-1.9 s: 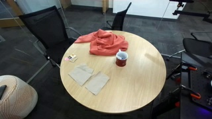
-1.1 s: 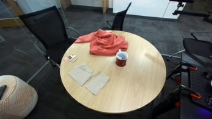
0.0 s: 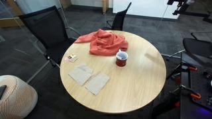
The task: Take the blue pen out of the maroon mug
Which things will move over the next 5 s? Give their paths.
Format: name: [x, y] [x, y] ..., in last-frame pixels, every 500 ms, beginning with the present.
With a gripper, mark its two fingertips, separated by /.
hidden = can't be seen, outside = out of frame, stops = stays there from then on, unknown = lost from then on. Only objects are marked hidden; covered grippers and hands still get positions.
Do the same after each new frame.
gripper: [169, 4]/[180, 11] [168, 4]/[180, 10] [149, 10]/[161, 18] [137, 26]/[147, 34] [133, 35]/[143, 43] [133, 35]/[143, 43] [130, 38]/[138, 46] [126, 42]/[133, 51] [124, 46]/[129, 53] [122, 50]/[125, 54] [121, 52]/[124, 56]

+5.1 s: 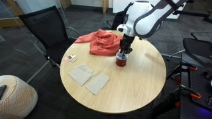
blue and white pen: [121, 59] [121, 59] [121, 59] [121, 58] [120, 58] [123, 53] [126, 52] [127, 60] [126, 67] [122, 73] [120, 76]
gripper: [121, 53]/[123, 56] [120, 54]/[122, 57] [120, 55]/[122, 58] [119, 58]/[120, 59] [119, 58]/[120, 59] [121, 53]/[122, 54] [125, 51]/[126, 52] [127, 59]/[129, 60] [126, 67]/[127, 69] [121, 72]/[122, 74] [119, 75]/[120, 76]

